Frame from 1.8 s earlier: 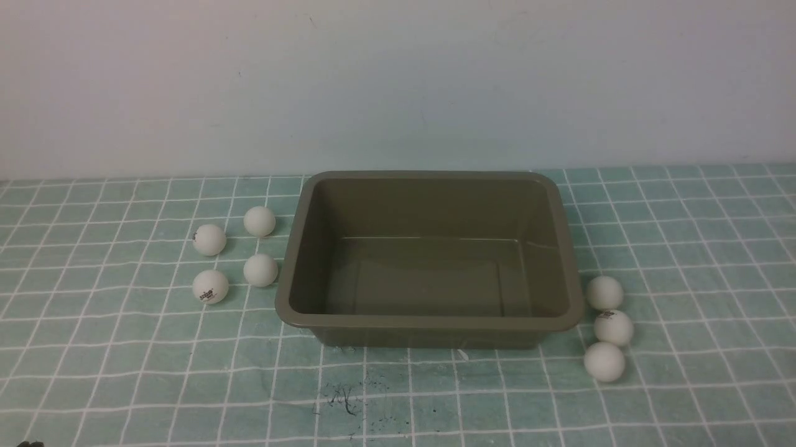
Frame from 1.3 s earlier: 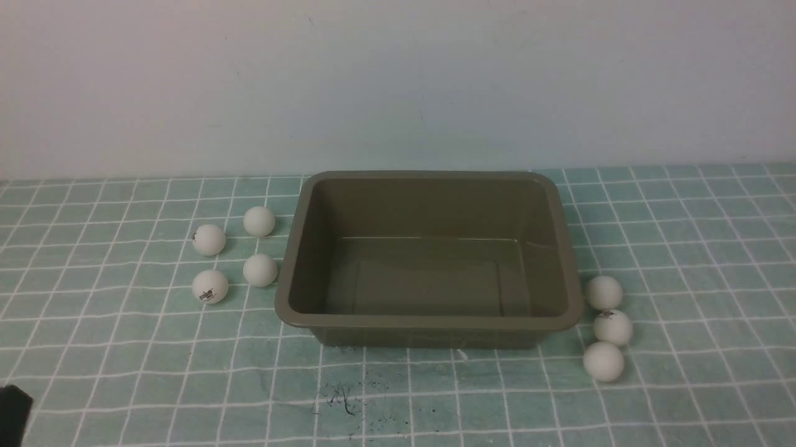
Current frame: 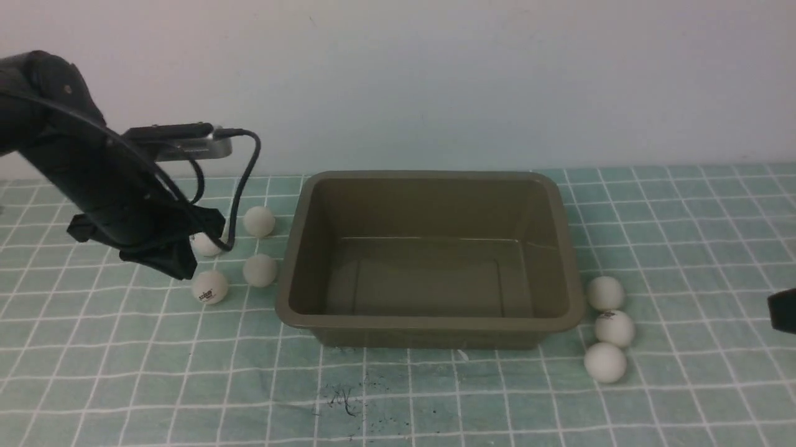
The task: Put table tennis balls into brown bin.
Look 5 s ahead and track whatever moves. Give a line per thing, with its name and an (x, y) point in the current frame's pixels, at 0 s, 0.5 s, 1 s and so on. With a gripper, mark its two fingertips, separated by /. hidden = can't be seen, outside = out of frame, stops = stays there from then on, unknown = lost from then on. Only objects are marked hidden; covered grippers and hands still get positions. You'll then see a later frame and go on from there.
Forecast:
white table tennis ball: (210, 287) (206, 287) (183, 282) (230, 260) (341, 248) (398, 272) (447, 282) (472, 272) (483, 267) (469, 273) (445, 278)
white table tennis ball: (604, 361) (604, 361) (604, 361) (605, 362) (589, 344) (544, 294) (516, 266) (510, 247) (510, 240) stops
white table tennis ball: (209, 240) hidden hidden (209, 240) (209, 240) (209, 240) (206, 240) (234, 232) (330, 253) (345, 292) (337, 322)
white table tennis ball: (604, 293) (604, 293) (604, 293) (604, 293) (604, 293) (604, 293) (604, 293) (604, 294) (602, 295) (596, 219) (511, 296)
robot's left gripper: (188, 271)/(188, 271) (197, 281)/(220, 283) (172, 293)/(215, 297) (206, 225)/(237, 226) (329, 249)/(361, 258) (153, 193)/(155, 193) (182, 220)/(222, 223) (216, 156)/(242, 157) (326, 200)/(368, 213) (203, 153)/(205, 153) (236, 219)/(275, 223)
robot's right gripper: (780, 308)/(782, 308) outside (758, 339)/(789, 339) (628, 352)/(679, 346) (583, 372)/(615, 368) (574, 254)/(610, 252) (572, 197)/(622, 183) (658, 251)/(672, 251) (575, 282)/(621, 284) (597, 212)/(629, 215) (515, 242)/(566, 232)

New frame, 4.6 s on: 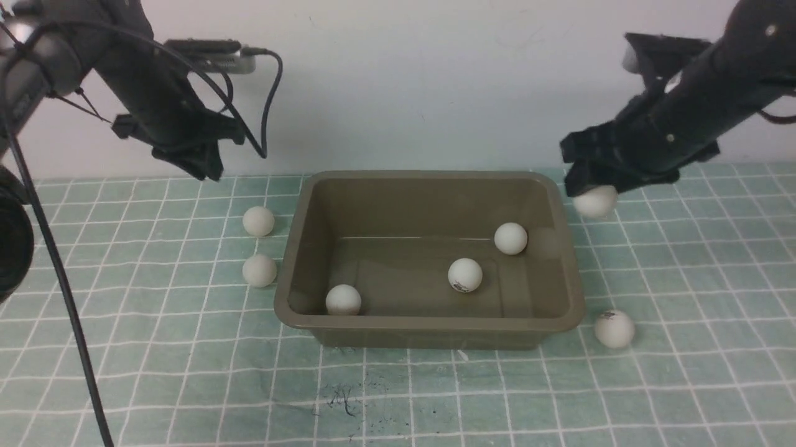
white table tennis ball: (465, 274) (444, 277) (440, 270) (445, 260) (440, 253) (434, 245) (450, 246) (473, 245) (466, 245) (460, 245) (456, 245)
white table tennis ball: (343, 300) (337, 322) stops
white table tennis ball: (595, 200) (512, 292) (513, 276) (511, 265) (510, 264) (510, 263) (507, 271) (506, 281) (505, 278) stops
white table tennis ball: (259, 221) (257, 196) (275, 123) (367, 239) (370, 277) (373, 315) (389, 322) (394, 323) (389, 321) (384, 318) (379, 317)
white table tennis ball: (613, 328) (613, 328) (613, 328) (599, 322) (528, 293) (456, 263) (452, 272) (444, 272) (441, 270) stops
white table tennis ball: (260, 269) (260, 269) (260, 269) (257, 265) (244, 243) (231, 221) hidden (394, 281) (412, 289) (431, 297) (444, 304)
robot's left gripper: (210, 173)/(219, 174) (241, 220)/(265, 223) (281, 99)/(309, 104) (289, 163)/(320, 172) (223, 239)/(241, 241) (222, 225)/(250, 229) (349, 180)/(378, 190) (326, 154)/(327, 155) (112, 292)/(112, 292) outside outside
robot's right gripper: (572, 192)/(603, 193) (543, 252)/(600, 233) (602, 313)/(635, 312) (593, 308)/(626, 307) (500, 211)/(534, 209) (695, 136)/(699, 135) outside outside outside outside outside

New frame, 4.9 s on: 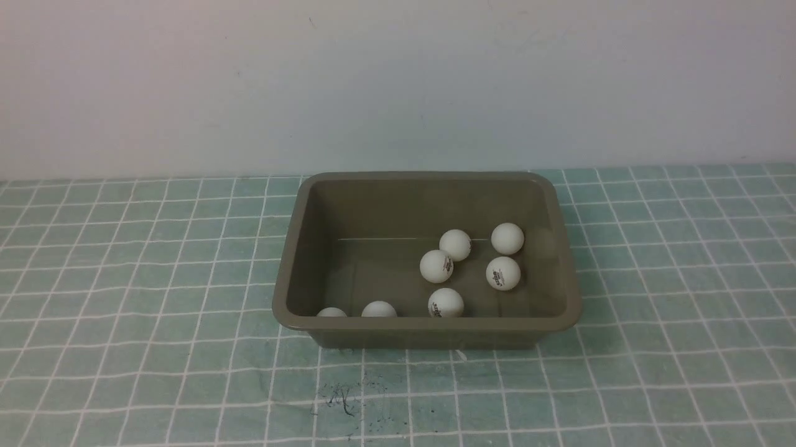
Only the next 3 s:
white table tennis ball: (445, 304) (440, 302) (427, 303) (419, 302) stops

